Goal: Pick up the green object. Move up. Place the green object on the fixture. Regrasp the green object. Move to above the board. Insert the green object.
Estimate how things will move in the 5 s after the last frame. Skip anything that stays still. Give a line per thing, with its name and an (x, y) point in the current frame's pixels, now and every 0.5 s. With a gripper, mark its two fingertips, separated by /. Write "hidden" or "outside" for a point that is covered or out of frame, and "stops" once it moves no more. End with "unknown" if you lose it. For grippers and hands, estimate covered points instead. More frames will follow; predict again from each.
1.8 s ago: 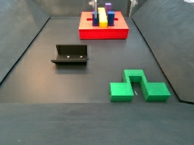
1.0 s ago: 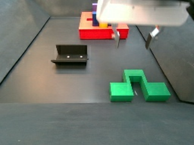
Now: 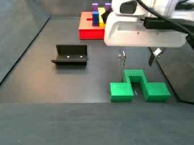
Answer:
green arch-shaped block: (139, 86) (139, 86) (139, 86) (139, 86) (139, 86) (139, 86) (139, 86) (139, 85) (140, 84) (141, 81) (143, 78)
gripper: (122, 64)/(148, 65) (119, 68)/(145, 69) (118, 71)/(143, 71) (119, 74)/(144, 74) (119, 75)/(144, 75) (120, 76)/(145, 75) (121, 76)/(145, 75) (126, 76)/(141, 75) (127, 75)/(138, 74) stops

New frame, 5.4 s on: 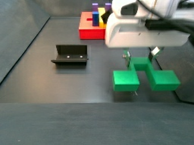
green arch-shaped block: (145, 75) (132, 67) (119, 60) (106, 53) (97, 47) (89, 44) (82, 41) (75, 38) (72, 40) (69, 42) (67, 44)
gripper: (130, 64)/(142, 64) (122, 61)/(133, 61) (110, 53)/(120, 53) (99, 44)/(110, 44) (91, 37)/(102, 38) (83, 32)/(93, 33) (76, 28)/(86, 29) (71, 27)/(81, 27) (68, 26)/(78, 26) (64, 28)/(74, 29) (63, 31)/(73, 32)

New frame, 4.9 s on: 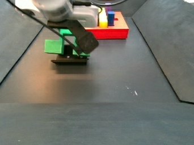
green arch-shaped block: (67, 44) (67, 45) (67, 48) (69, 48) stops
gripper: (64, 30)/(74, 31) (64, 33)/(74, 34) (64, 35)/(74, 37) (56, 34)/(78, 36) (52, 29)/(76, 32) (49, 23)/(73, 25) (47, 17)/(70, 18) (43, 18)/(66, 20) (47, 26)/(70, 27) (54, 26)/(77, 26) (56, 32)/(78, 32)

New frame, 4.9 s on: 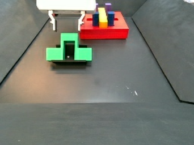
green arch-shaped block: (69, 48) (69, 48) (69, 48) (69, 48) (70, 48) (71, 48) (69, 44) (67, 39) (65, 35) hidden hidden
gripper: (55, 31)/(78, 31) (58, 35)/(80, 36) (58, 40)/(80, 40) (58, 42)/(80, 42) (59, 43)/(80, 43) (66, 43)/(76, 43) (67, 43)/(77, 43) (66, 43)/(76, 43) (60, 28)/(71, 28) outside outside

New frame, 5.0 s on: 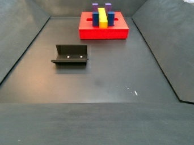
green arch-shaped block: hidden hidden hidden hidden hidden (98, 0) (99, 3) (101, 4) (104, 4) (104, 5) (103, 6)
gripper: outside outside outside outside outside outside outside outside outside outside outside/(107, 0)

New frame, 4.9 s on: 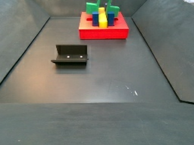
green arch-shaped block: (103, 6) (103, 7) (104, 8) (103, 9) (103, 10) (103, 10) (103, 11) (103, 11) stops
gripper: outside/(107, 0) (100, 1)/(107, 2) (100, 3)/(108, 4) (100, 3)/(107, 4) (99, 3)/(106, 4) (99, 3)/(106, 4) (98, 4)/(106, 4) (98, 4)/(106, 5) (98, 6)/(105, 6) stops

